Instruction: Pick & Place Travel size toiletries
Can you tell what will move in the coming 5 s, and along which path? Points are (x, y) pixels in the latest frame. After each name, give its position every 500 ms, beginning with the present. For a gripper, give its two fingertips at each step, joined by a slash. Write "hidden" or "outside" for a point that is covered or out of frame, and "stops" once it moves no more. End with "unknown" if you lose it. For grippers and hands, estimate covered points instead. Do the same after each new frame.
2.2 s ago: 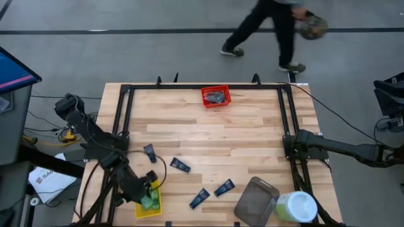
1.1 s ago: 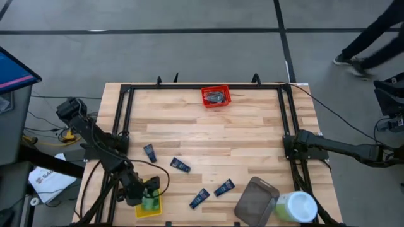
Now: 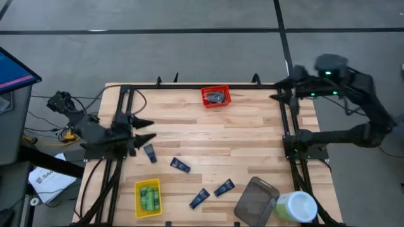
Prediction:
dark blue toiletry tube: (224, 188) (224, 188) (224, 188) (224, 188) (225, 188) (226, 187) (225, 181) (223, 176) hidden hidden hidden
robot's left gripper: (154, 122)/(156, 134) (142, 110)/(142, 120) (135, 104)/(134, 115) stops
robot's right gripper: (269, 97)/(271, 88) (229, 144)/(227, 134) (226, 185)/(224, 174) (219, 196)/(216, 185) (221, 200)/(218, 189) (219, 192)/(217, 186) (215, 185)/(214, 179) (221, 184)/(220, 177) (240, 211)/(239, 203) (253, 210)/(251, 202) (242, 207)/(239, 193)

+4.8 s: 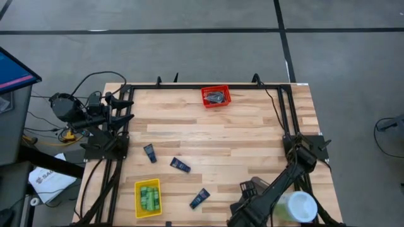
dark blue toiletry tube: (199, 199) (199, 199) hidden hidden hidden hidden (213, 190) (222, 192) hidden hidden hidden
robot's right gripper: (253, 209)/(250, 197) (213, 202)/(209, 189) (199, 204)/(195, 192) (200, 208)/(196, 197) (203, 203)/(202, 195) (205, 198)/(205, 194) (214, 195)/(214, 191) (237, 199)/(237, 195) (259, 212)/(258, 207) (259, 204)/(258, 197) (233, 192)/(233, 181)

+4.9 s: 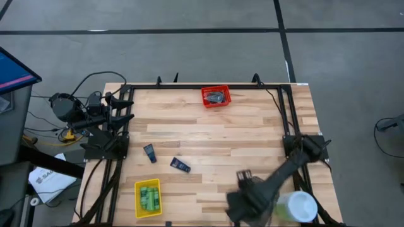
dark blue toiletry tube: (181, 165) (181, 165) (181, 165) (179, 167) (178, 168) (178, 168) (183, 166) (210, 184) (240, 196) (256, 196) (258, 189)
robot's right gripper: (245, 199)/(244, 188) (192, 169)/(195, 157) (178, 170)/(181, 159) (180, 172)/(183, 162) (184, 171)/(186, 163) (185, 170)/(186, 165) (187, 169)/(189, 164) (221, 184)/(223, 178) (252, 213)/(254, 206) (264, 215)/(267, 208) (247, 211)/(250, 197)

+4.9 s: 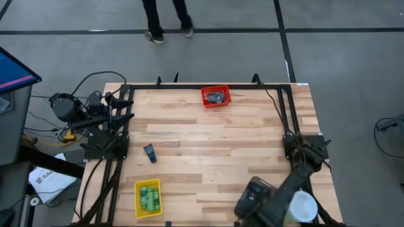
dark blue toiletry tube: (150, 153) (150, 153) (150, 153) (150, 153) (150, 153) hidden (149, 152) (151, 152) (162, 151) (174, 147) (181, 144)
robot's left gripper: (134, 102)/(135, 114) (146, 123)/(150, 130) (145, 153)/(154, 158) (149, 154)/(157, 155) (145, 156)/(154, 155) (145, 157)/(154, 155) (146, 159)/(155, 157) (147, 158)/(152, 158) (159, 156)/(163, 157) (172, 153)/(173, 158) (182, 143)/(182, 149)
robot's right gripper: (255, 216)/(258, 202) (236, 201)/(239, 187) (236, 201)/(239, 187) (237, 202)/(240, 188) (233, 198)/(237, 184) (232, 197)/(236, 183) (232, 197)/(236, 183) (231, 196)/(235, 182) (220, 181)/(223, 168) (208, 138)/(218, 131) (193, 134)/(203, 129)

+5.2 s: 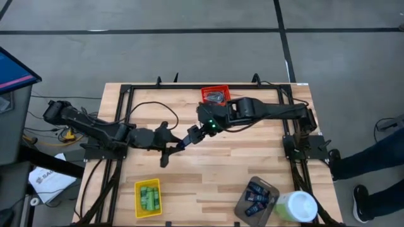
dark blue toiletry tube: (184, 143) (185, 141) (185, 140) (188, 139) (203, 136) hidden hidden hidden (249, 196) stops
robot's left gripper: (184, 142)/(185, 148) (185, 139)/(186, 145) (186, 137)/(186, 143) (186, 137)/(187, 143) (185, 138)/(185, 151) (169, 131)/(169, 144) (159, 119)/(159, 131) (159, 119)/(159, 131) (139, 104)/(139, 109) (114, 92)/(114, 92) (120, 94)/(120, 94)
robot's right gripper: (189, 135)/(199, 131) (188, 134)/(195, 131) (190, 134)/(193, 132) (191, 133)/(191, 133) (204, 132)/(204, 132) (245, 176)/(245, 176) (252, 204)/(252, 204) (250, 204)/(257, 198) (259, 131)/(260, 129) (278, 109)/(279, 109) (280, 109)/(280, 109)

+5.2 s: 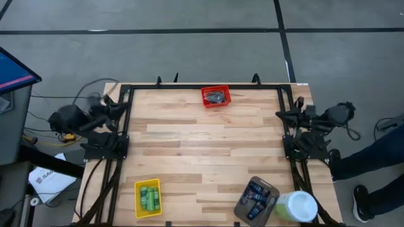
robot's left gripper: (130, 102)/(130, 102) (154, 125)/(154, 125) (156, 127)/(156, 127) (156, 127)/(156, 127) (153, 137)/(153, 137) (156, 143)/(156, 143) (151, 157)/(151, 157) stops
robot's right gripper: (278, 112)/(278, 112) (264, 127)/(264, 127) (257, 130)/(257, 130) (258, 123)/(258, 123) (258, 114)/(258, 114) stops

